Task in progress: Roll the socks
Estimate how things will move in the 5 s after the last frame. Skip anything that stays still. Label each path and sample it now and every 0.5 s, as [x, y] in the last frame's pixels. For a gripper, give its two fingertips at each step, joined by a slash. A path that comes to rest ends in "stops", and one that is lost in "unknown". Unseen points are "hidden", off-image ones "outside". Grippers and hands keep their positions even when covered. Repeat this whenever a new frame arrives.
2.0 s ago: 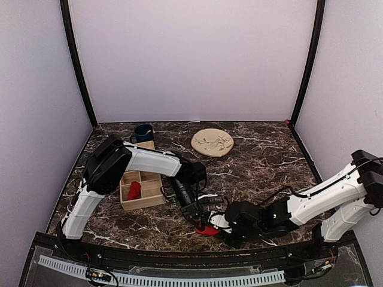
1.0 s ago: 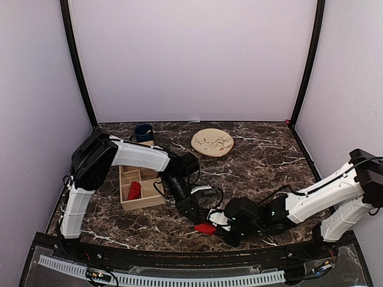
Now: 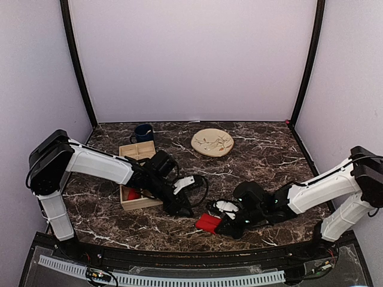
robot's left gripper: [191, 208]/[193, 216] [199, 209]/[201, 221] [204, 213]/[204, 227] [204, 218]/[203, 232] [205, 220]/[203, 233] [205, 226]/[203, 234] [206, 229]/[205, 234] [206, 229]/[205, 233] [204, 229]/[204, 233] stops
robot's right gripper: [215, 231]/[216, 230] [215, 231]/[216, 231] [217, 231]/[218, 231] [218, 233]/[218, 233] [219, 235]/[219, 235] [219, 236]/[219, 236] [219, 237]/[221, 236] [220, 232]/[222, 230] [222, 223]/[226, 220] [224, 219]/[228, 215] [222, 225]/[226, 218]

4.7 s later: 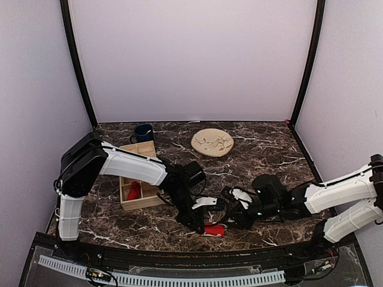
red and white sock: [213, 230] [211, 230] [209, 230] [207, 230] [205, 230] [204, 230] [203, 230] [201, 228] [200, 226] stops
robot's left gripper: [203, 231]/[202, 233] [201, 230]/[201, 232] [199, 231]/[199, 232] [198, 231]/[198, 232] [198, 232]/[198, 233] [197, 231]/[197, 233] [197, 229]/[197, 231] [194, 222]/[194, 225] [191, 216]/[192, 220] [191, 209]/[192, 215] [188, 201]/[190, 208]
robot's right gripper: [222, 222]/[227, 216] [221, 228]/[226, 220] [216, 235]/[220, 225] [212, 238]/[216, 227] [212, 236]/[214, 229] [211, 235]/[212, 233] [211, 235]/[211, 234] [209, 233]/[209, 232] [206, 232]/[207, 231] [205, 230]/[206, 229] [207, 229]/[208, 228]

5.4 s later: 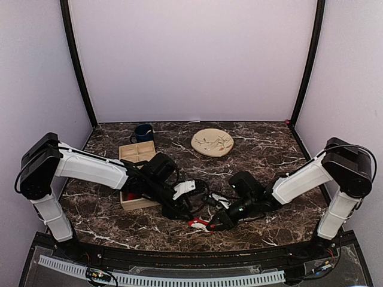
red and white sock: [200, 225] [202, 226] [203, 228] hidden hidden [205, 230] [205, 230] hidden hidden hidden [203, 201]
robot's left gripper: [192, 208]/[192, 218] [195, 212]/[194, 226] [197, 217]/[196, 232] [203, 222]/[201, 237] [203, 224]/[201, 237] [203, 226]/[201, 237] [203, 228]/[202, 234] [205, 229]/[204, 234] [205, 228]/[204, 233] [202, 223]/[202, 227] [200, 208]/[200, 212]
robot's right gripper: [208, 229]/[209, 228] [208, 231]/[209, 231] [210, 232]/[211, 232] [210, 233]/[211, 233] [210, 233]/[211, 233] [210, 234]/[211, 234] [211, 235]/[211, 235] [211, 235]/[212, 235] [212, 233]/[215, 232] [221, 223]/[225, 221] [223, 214]/[229, 212]

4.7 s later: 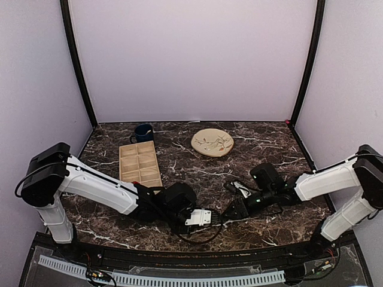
red and white sock: hidden [203, 201] [189, 172] [167, 166] [155, 171] [154, 175] hidden hidden hidden hidden hidden
robot's left gripper: [199, 220]/[199, 224] [197, 197]/[198, 201] [181, 170]/[183, 174] [159, 167]/[162, 169] [148, 173]/[151, 174] [147, 177]/[150, 179] [149, 181]/[152, 183] [152, 186]/[154, 188] [157, 187]/[159, 189] stops

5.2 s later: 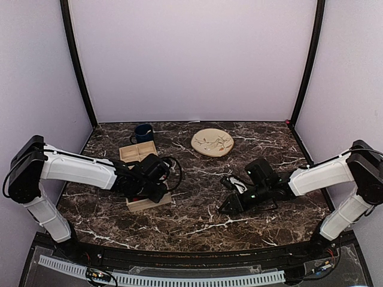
robot's left gripper: [158, 188]/[161, 189] [158, 188]/[160, 190] [158, 189]/[160, 191] [158, 191]/[161, 192] [156, 189]/[164, 192] [155, 188]/[163, 192] [153, 183]/[162, 187] [152, 180]/[161, 183] [149, 164]/[158, 167] [118, 137]/[131, 138] [92, 135]/[106, 135]
robot's right gripper: [219, 211]/[225, 209] [219, 210]/[225, 208] [219, 210]/[225, 208] [218, 209]/[224, 207] [217, 208]/[223, 206] [217, 208]/[223, 206] [217, 209]/[223, 206] [217, 209]/[223, 206] [217, 207]/[224, 204] [226, 160]/[241, 156] [265, 136]/[287, 137]

